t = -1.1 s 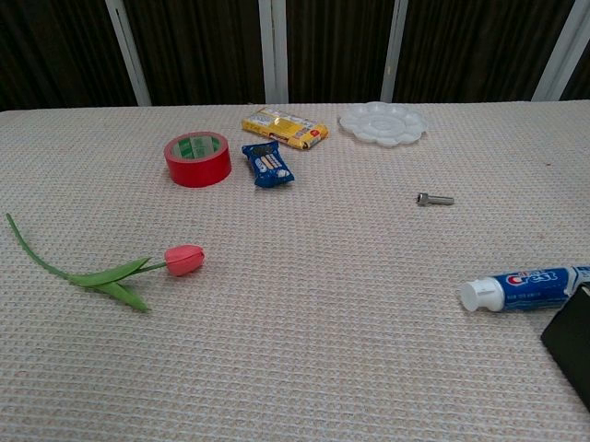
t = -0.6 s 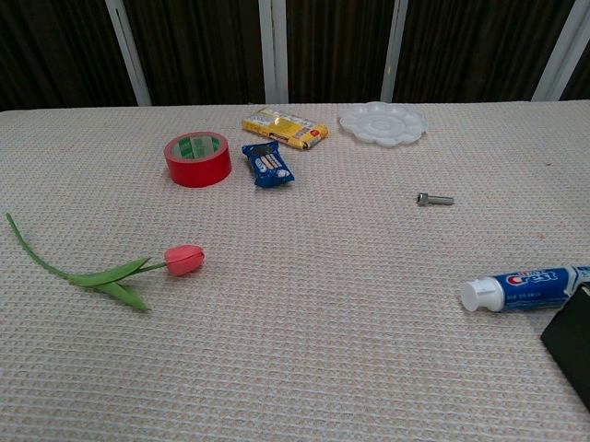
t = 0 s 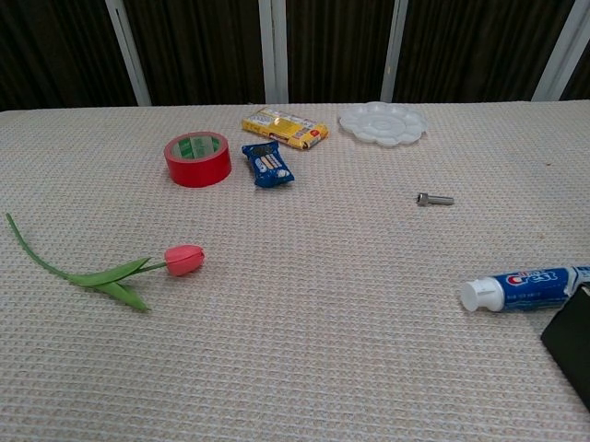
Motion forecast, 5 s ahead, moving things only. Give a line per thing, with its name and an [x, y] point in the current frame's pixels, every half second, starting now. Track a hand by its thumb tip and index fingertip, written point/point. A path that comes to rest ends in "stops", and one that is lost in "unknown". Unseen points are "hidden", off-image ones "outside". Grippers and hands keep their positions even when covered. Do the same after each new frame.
right robot hand: outside [560, 171]/[542, 115] [472, 186]/[466, 151] [460, 206]/[457, 178] [445, 211]/[443, 186] [447, 207]/[449, 192] [447, 208]/[444, 195] [445, 208]/[444, 196] [451, 210]/[451, 198] [452, 211]/[451, 199] [457, 207]/[456, 197]

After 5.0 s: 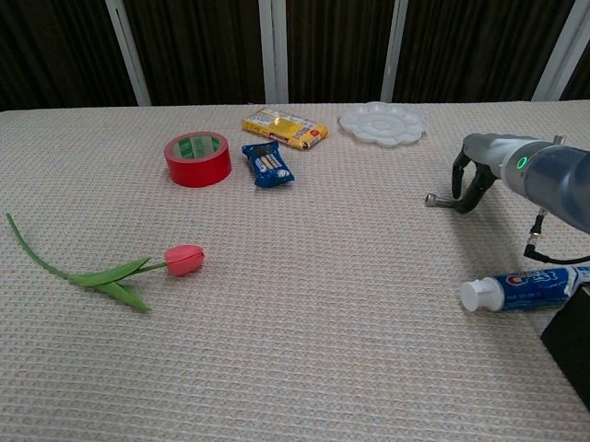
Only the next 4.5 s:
silver metal bolt: [443, 202] [443, 203] [443, 202] [435, 198] [427, 191] stops
right robot hand: [457, 207]/[456, 197] [461, 212]/[460, 201] [460, 210]/[459, 200] [452, 202]/[452, 192] [441, 187]/[439, 176] [434, 186]/[433, 176] [431, 182]/[423, 168] [435, 179]/[425, 161] [453, 160]/[441, 129] outside

